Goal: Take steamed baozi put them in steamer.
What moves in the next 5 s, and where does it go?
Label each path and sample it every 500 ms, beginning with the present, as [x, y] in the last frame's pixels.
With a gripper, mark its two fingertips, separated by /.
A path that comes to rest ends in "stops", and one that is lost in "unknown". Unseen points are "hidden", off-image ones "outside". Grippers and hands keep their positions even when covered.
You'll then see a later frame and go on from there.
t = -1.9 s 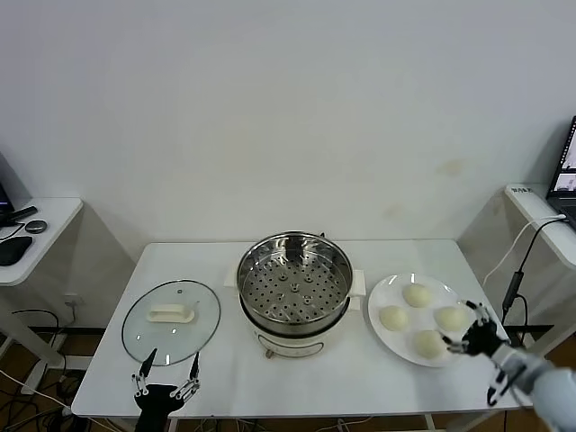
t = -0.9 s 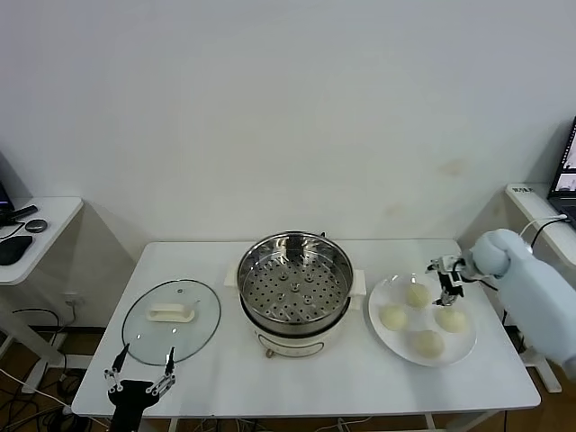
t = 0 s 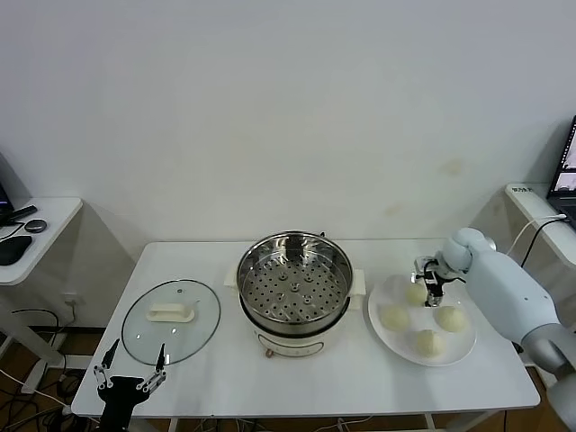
white baozi: [417, 295] [416, 289] [396, 258] [356, 231] [328, 243] [300, 256] [293, 259] stops
robot's right gripper: [416, 283]/[422, 305] [417, 283]/[421, 299] [397, 243]/[403, 259] [320, 220]/[331, 237] [281, 249]/[299, 258] [285, 256]/[303, 261] [279, 252]/[308, 260] [304, 234]/[331, 255] [394, 258]/[410, 290] [417, 293]/[430, 324] [398, 298]/[408, 328]

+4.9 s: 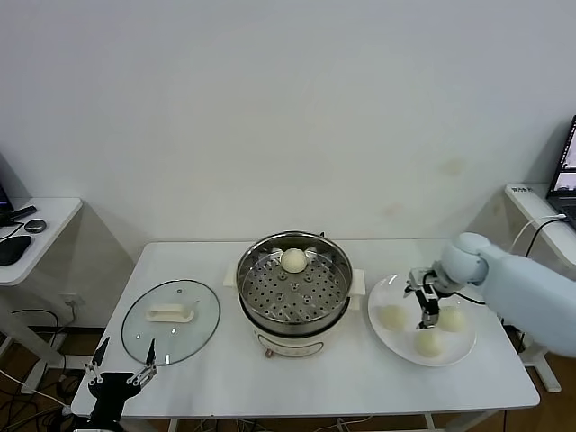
white baozi: [393, 318] [393, 318] [392, 314] [400, 266] [320, 244] [276, 269] [262, 281] [261, 285] stops
robot's left gripper: [108, 338]/[152, 339] [105, 338]/[150, 339] [107, 336]/[151, 338] [116, 327]/[160, 330] [111, 324]/[155, 326] [104, 327]/[148, 328] [101, 326]/[146, 326] [99, 321]/[144, 322] [110, 321]/[153, 323] [112, 323]/[155, 326] [104, 327]/[149, 328]
robot's right gripper: [402, 298]/[413, 328] [388, 303]/[397, 330] [394, 307]/[398, 320] [393, 254]/[397, 268] [312, 240]/[314, 255] [268, 266]/[270, 281] [259, 273]/[260, 291] [278, 254]/[282, 286] [374, 262]/[387, 295] [436, 310]/[451, 344] [438, 323]/[451, 356]

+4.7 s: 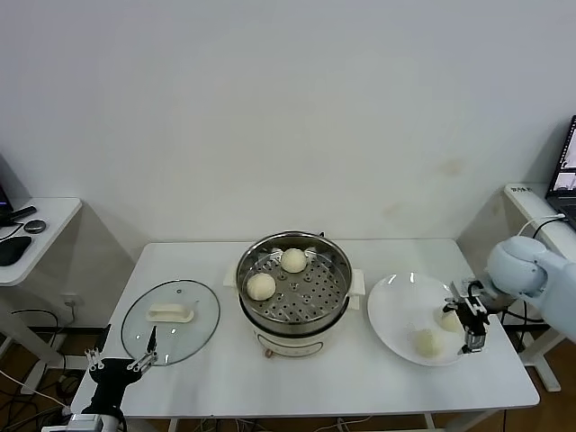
white baozi: [428, 343] [428, 343] [431, 341] [433, 338] [384, 288] [331, 254] [296, 286] [294, 302] stops
robot's left gripper: [109, 325]/[153, 327] [102, 327]/[147, 329] [100, 328]/[145, 329] [100, 326]/[145, 327] [104, 320]/[149, 321] [99, 322]/[145, 323] [92, 323]/[139, 323] [90, 325]/[137, 325] [87, 324]/[134, 323] [95, 319]/[141, 319] [111, 318]/[155, 320]
robot's right gripper: [442, 319]/[456, 353] [433, 325]/[445, 357] [424, 331]/[431, 354] [431, 330]/[435, 345] [411, 268]/[417, 283] [316, 248]/[327, 263] [287, 288]/[305, 296] [285, 303]/[307, 307] [279, 293]/[315, 300] [340, 250]/[367, 277] [432, 273]/[446, 306]

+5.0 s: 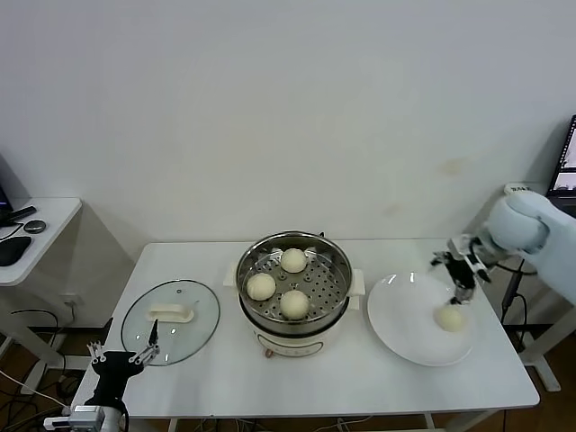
white baozi: [450, 319] [450, 319] [450, 319] [450, 319] [450, 313] [449, 308] [449, 302] [377, 246] [342, 261] [319, 274] [320, 279]
robot's left gripper: [111, 318]/[155, 320] [112, 322]/[156, 324] [109, 323]/[152, 324] [108, 323]/[152, 325] [107, 323]/[151, 324] [106, 323]/[150, 324] [107, 320]/[151, 321] [108, 315]/[152, 317] [100, 315]/[145, 316] [96, 315]/[141, 316] [95, 314]/[140, 315]
robot's right gripper: [432, 273]/[446, 306] [465, 297]/[476, 329] [454, 301]/[463, 332] [445, 305]/[454, 334] [443, 307]/[451, 336] [447, 312]/[452, 329] [445, 295]/[448, 308] [370, 241]/[372, 255] [316, 258]/[319, 272] [316, 269]/[320, 283] [316, 260]/[323, 289]

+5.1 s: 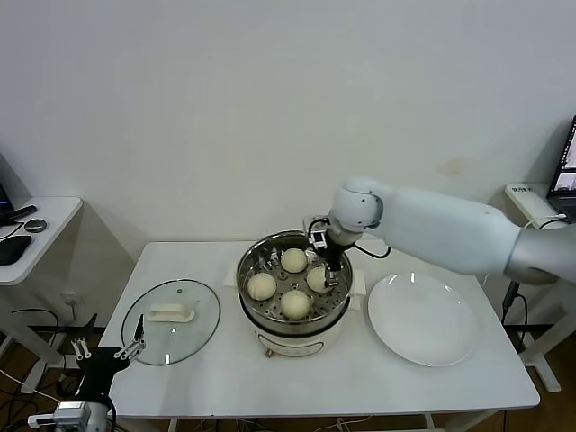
glass lid with white handle: [171, 322] [171, 322] [171, 322] [171, 322] [171, 322] [171, 322] [171, 322] [172, 321] [165, 318] [154, 314] [143, 310]
robot's left gripper: [95, 314]/[141, 315] [100, 313]/[145, 314] [107, 312]/[152, 313] [106, 309]/[151, 317] [140, 305]/[161, 326] [157, 301]/[164, 323] [161, 292]/[165, 313] [162, 283]/[167, 304] [168, 290]/[170, 299] [164, 291]/[165, 293] [136, 282]/[137, 284]
robot's right gripper: [317, 258]/[324, 288] [327, 240]/[326, 275] [348, 218]/[327, 250] [450, 260]/[412, 274] [498, 295]/[454, 299] [508, 311]/[464, 313] [503, 320]/[459, 322] [492, 321]/[449, 324] [480, 320]/[438, 324] [472, 318]/[431, 325] [454, 322]/[414, 331]

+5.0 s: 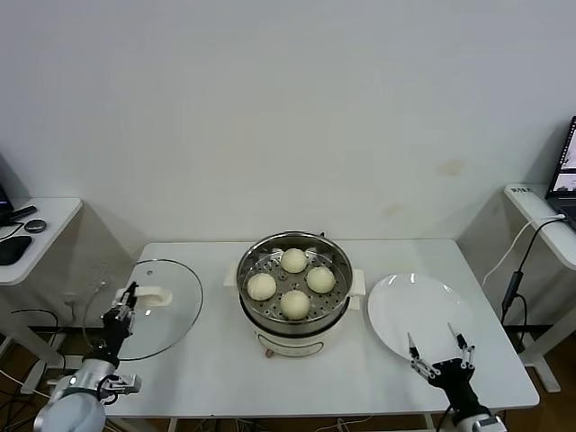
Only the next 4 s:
glass lid with white handle: [143, 310] [162, 281] [227, 274] [266, 272] [286, 275] [293, 277] stops
robot's left gripper: [136, 282]/[137, 284] [148, 248]/[150, 251] [221, 242]/[222, 245] [264, 240]/[264, 243] [287, 246]/[287, 248] [291, 248]/[291, 251] [288, 250]/[288, 252] [280, 248]/[283, 262] [237, 272]/[272, 296]
robot's right gripper: [454, 322]/[414, 331] [434, 328]/[396, 337] [419, 329]/[382, 340] [411, 329]/[376, 340] [409, 330]/[374, 341] [406, 331]/[371, 343] stops

